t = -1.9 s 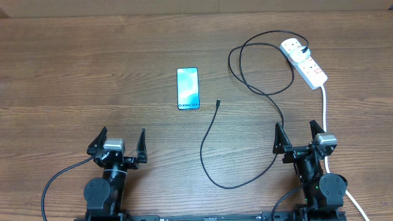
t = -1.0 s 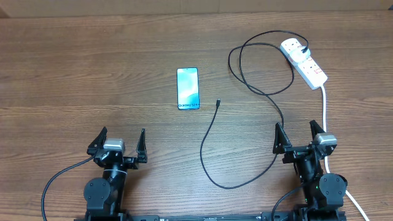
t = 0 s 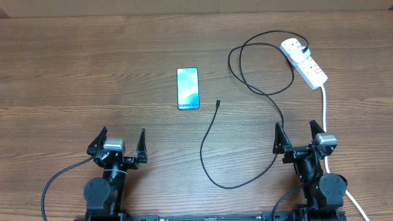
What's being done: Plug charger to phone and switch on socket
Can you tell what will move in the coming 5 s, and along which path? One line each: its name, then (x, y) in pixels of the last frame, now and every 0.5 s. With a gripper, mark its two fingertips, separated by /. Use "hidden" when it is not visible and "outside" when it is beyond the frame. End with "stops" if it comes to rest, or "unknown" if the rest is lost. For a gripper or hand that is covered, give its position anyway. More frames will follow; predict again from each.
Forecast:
robot's left gripper: (107, 128)/(141, 131) (107, 128)/(141, 131) (107, 128)/(141, 131) (110, 128)/(143, 131) (110, 120)/(143, 126) (106, 119)/(142, 126) (103, 96)/(143, 107) (122, 76)/(159, 98) (126, 79)/(161, 102) (114, 68)/(152, 87) (127, 65)/(160, 78)

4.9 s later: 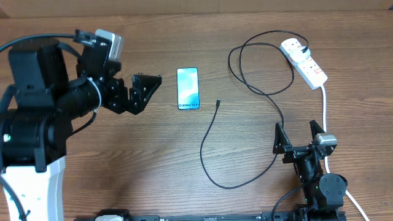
robot's left gripper: (123, 65)/(157, 79) (140, 70)/(175, 83) (134, 70)/(171, 80) (131, 74)/(170, 77) (152, 76)/(185, 73) (158, 81)/(189, 76) (158, 79)/(189, 74) (159, 78)/(190, 73) (159, 78)/(190, 73) (159, 78)/(190, 73) (165, 71)/(195, 65)

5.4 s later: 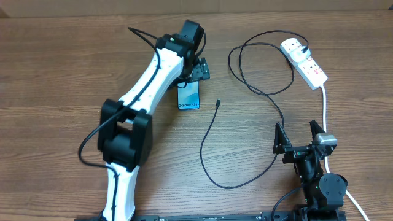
Galaxy phone with blue screen: (188, 88) (188, 88) (188, 88) (188, 89) (189, 89) (189, 89) (188, 90) (185, 91) (189, 95) (193, 98) (198, 97)
robot's left gripper: (174, 84)/(201, 77) (175, 85)/(202, 82) (174, 85)/(200, 83) (174, 88)/(200, 87) (180, 88)/(198, 87) (177, 88)/(199, 86) (176, 89)/(195, 88) (175, 91)/(194, 89) (174, 95)/(191, 93) (175, 99)/(192, 98) (191, 101)/(207, 93)

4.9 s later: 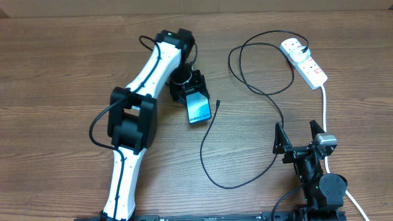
Galaxy phone with blue screen: (196, 101) (204, 80) (205, 67) (205, 66) (205, 67) (205, 67) (205, 68) hidden hidden hidden hidden
robot's left gripper: (189, 103)/(205, 97) (201, 84)/(208, 68) (204, 73)/(206, 55) (204, 73)/(206, 55) (204, 73)/(206, 55) (204, 73)/(206, 55) (204, 74)/(206, 55) (206, 79)/(211, 62) (208, 79)/(212, 61) (212, 82)/(218, 63) (212, 82)/(218, 63)
robot's right gripper: (279, 124)/(311, 121) (279, 124)/(311, 121) (279, 124)/(311, 121) (279, 124)/(311, 121) (279, 123)/(309, 116) (277, 120)/(305, 107) (235, 91)/(256, 83) (195, 79)/(228, 78) (200, 72)/(231, 77) (203, 77)/(225, 81) (209, 77)/(223, 79)

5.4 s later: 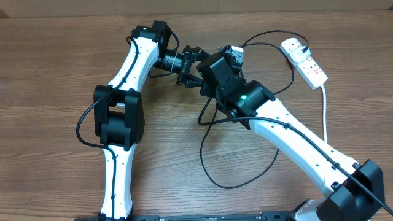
Galaxy phone with blue screen: hidden hidden hidden hidden (236, 56) (220, 56) (210, 51) (205, 49) (204, 47) (193, 45) (169, 53)
robot's left gripper: (212, 81)/(218, 63) (212, 81)/(218, 63) (212, 81)/(218, 63) (211, 80)/(218, 59) (195, 70)/(202, 53) (202, 52)/(207, 37) (208, 54)/(212, 39) (209, 52)/(211, 41) (209, 47)/(209, 46) (197, 42)/(197, 42) (164, 52)/(164, 52)
robot's right gripper: (211, 77)/(221, 79) (215, 77)/(221, 78) (218, 78)/(219, 79) (219, 78)/(219, 78) (240, 61)/(240, 61) (227, 59)/(227, 59) (218, 52)/(218, 52) (216, 53)/(216, 53) (211, 51)/(211, 55) (216, 61)/(228, 84) (216, 85)/(232, 93)

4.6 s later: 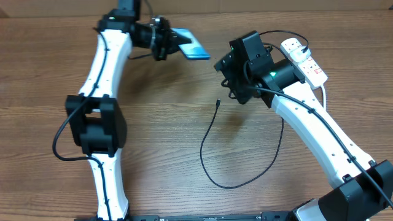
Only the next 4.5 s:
Galaxy phone with blue screen: (190, 44) (164, 55) (163, 58) (163, 58) (165, 55) (169, 49) (173, 43) (173, 40) (175, 39) (180, 41)
black charger cable plug: (218, 103) (218, 103) hidden hidden hidden hidden (200, 85) (191, 77) (185, 72) (183, 72)
robot's left gripper: (187, 43)/(187, 43) (164, 55)/(164, 55) (163, 57)/(163, 57) (163, 58)/(163, 58) (163, 58)/(163, 58) (167, 55)/(167, 55) (176, 40)/(176, 40) (176, 36)/(176, 36) (177, 36)/(177, 36) (182, 38)/(182, 38)
robot's right gripper: (220, 67)/(236, 88) (215, 95)/(227, 100) (214, 107)/(223, 109) (216, 104)/(223, 105) (217, 106)/(222, 106) (217, 109)/(217, 109) (200, 88)/(200, 88) (188, 81)/(188, 81) (186, 76)/(186, 76) (185, 77)/(185, 77)

